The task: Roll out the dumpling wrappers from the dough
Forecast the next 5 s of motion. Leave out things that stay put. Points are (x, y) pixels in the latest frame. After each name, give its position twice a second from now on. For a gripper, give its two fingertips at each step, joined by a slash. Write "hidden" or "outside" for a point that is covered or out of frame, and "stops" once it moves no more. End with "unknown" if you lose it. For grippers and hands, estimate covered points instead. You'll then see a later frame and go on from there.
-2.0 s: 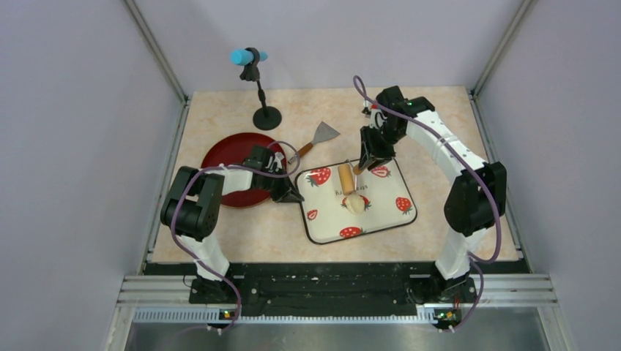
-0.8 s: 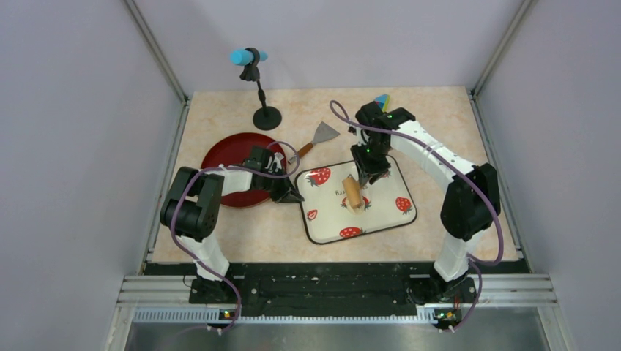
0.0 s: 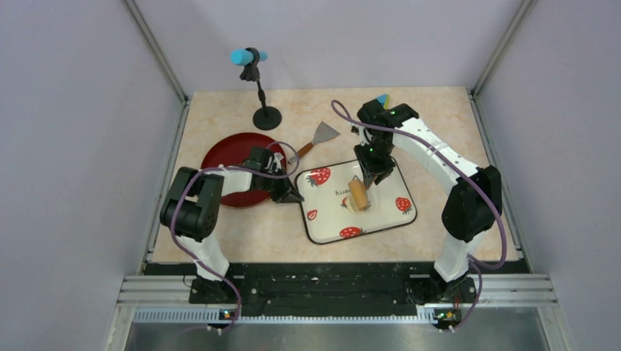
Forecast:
wooden dough roller: (364, 189) (362, 192) (361, 194) (361, 195) (360, 195) (359, 195) (356, 197) (354, 198) (331, 215) (329, 194) (336, 184)
robot's right gripper: (367, 185)/(374, 183) (364, 193)/(371, 191) (365, 195)/(372, 193) (364, 197)/(371, 195) (364, 198)/(370, 196) (362, 199)/(369, 196) (360, 199)/(367, 197) (358, 200)/(365, 198) (342, 213)/(348, 212) (340, 193)/(346, 191) (341, 180)/(347, 177)

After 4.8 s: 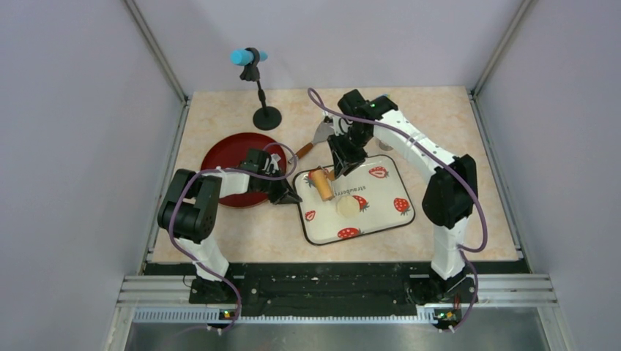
wooden dough roller: (329, 179) (349, 194) (348, 183) (351, 197) (356, 198) (359, 198) (361, 198) (363, 198) (367, 197) (382, 195) (388, 184)
robot's right gripper: (337, 177)/(343, 175) (354, 190)/(360, 188) (353, 180)/(360, 178) (357, 196)/(364, 194) (365, 197)/(372, 195) (368, 198)/(376, 197) (372, 198)/(381, 197) (374, 197)/(384, 196) (378, 196)/(389, 196) (393, 194)/(404, 194) (392, 181)/(398, 180)

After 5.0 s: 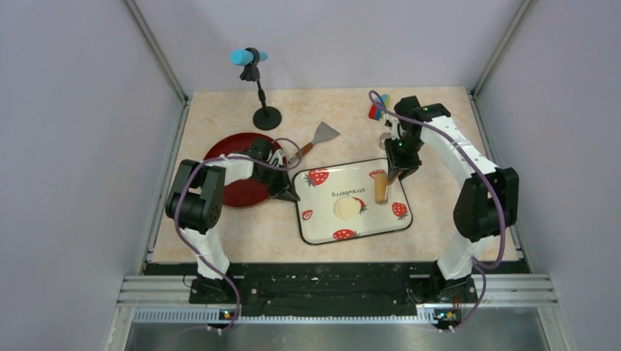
wooden dough roller: (388, 183) (371, 187) (353, 190) (352, 195) (351, 199) (351, 200) (350, 200) (349, 200) (346, 200) (344, 200) (345, 188)
robot's right gripper: (391, 180)/(398, 179) (366, 175)/(373, 174) (358, 186)/(364, 184) (357, 197)/(363, 195) (359, 201)/(365, 199) (359, 203)/(365, 201) (358, 203)/(364, 201) (356, 203)/(363, 201) (353, 199)/(359, 197) (351, 199)/(357, 197) (347, 194)/(353, 191)

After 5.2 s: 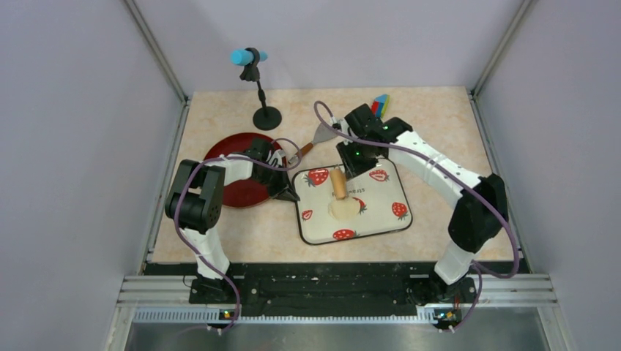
wooden dough roller: (345, 177) (349, 183) (352, 189) (355, 193) (357, 193) (354, 192) (351, 192) (353, 191) (364, 191) (373, 187) (360, 190)
white strawberry tray: (352, 202) (352, 202) (352, 202) (352, 202) (351, 202) (345, 202) (340, 202) (340, 202) (337, 201) stops
pale dough: (344, 208) (344, 208) (344, 208) (344, 208) (343, 208) (338, 208) (333, 208) (333, 208) (331, 207) stops
robot's left gripper: (297, 200)/(297, 200) (297, 200)/(297, 200) (297, 200)/(297, 200) (297, 200)/(297, 200) (296, 200)/(296, 200) (287, 202)/(287, 202) (283, 202)/(283, 202) (283, 202)/(283, 202) (283, 202)/(283, 202) (280, 201)/(280, 201) (277, 201)/(277, 201)
robot's right gripper: (349, 177)/(355, 173) (362, 173)/(369, 171) (360, 190)/(366, 188) (364, 188)/(370, 187) (366, 191)/(373, 190) (363, 190)/(369, 190) (361, 191)/(368, 191) (364, 191)/(371, 190) (373, 189)/(381, 189) (381, 187)/(389, 186) (358, 172)/(364, 170)

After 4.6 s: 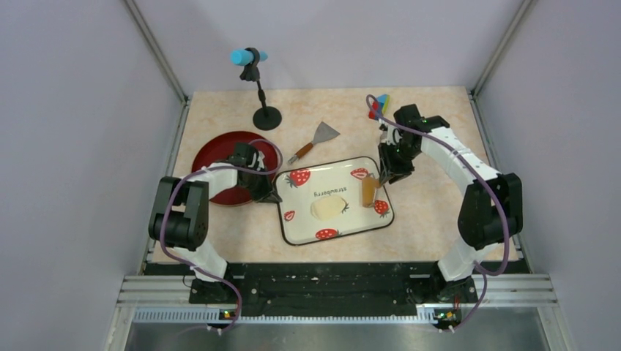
wooden dough roller: (376, 186) (355, 191) (334, 196) (319, 202) (308, 212) (310, 191) (323, 188) (334, 194) (340, 195) (349, 194) (351, 194)
robot's right gripper: (381, 183)/(389, 182) (344, 176)/(350, 174) (330, 192)/(335, 189) (329, 195)/(334, 192) (315, 208)/(319, 204) (312, 193)/(317, 189) (335, 181)/(341, 178) (342, 191)/(348, 190) (350, 194)/(357, 193) (363, 194)/(372, 194) (365, 196)/(376, 196)

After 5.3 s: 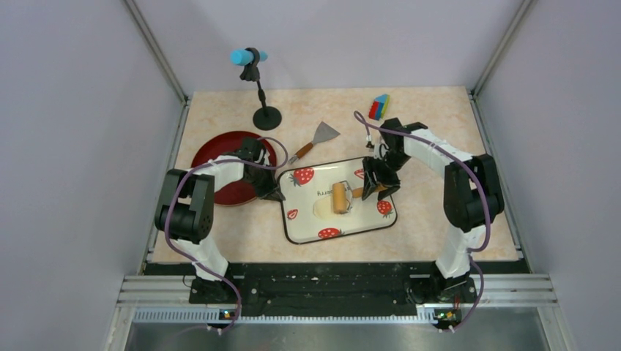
wooden dough roller: (353, 195) (358, 195) (363, 187) (368, 180) (374, 167) (376, 166) (395, 144) (424, 148) (424, 160) (421, 171) (419, 179)
robot's right gripper: (367, 199)/(380, 200) (373, 202)/(387, 202) (382, 204)/(398, 204) (386, 192)/(400, 191) (382, 180)/(387, 181) (384, 175)/(391, 175) (398, 155)/(405, 156) (427, 158)/(433, 161) (422, 179)/(428, 183) (420, 187)/(435, 195) (423, 172)/(447, 185)

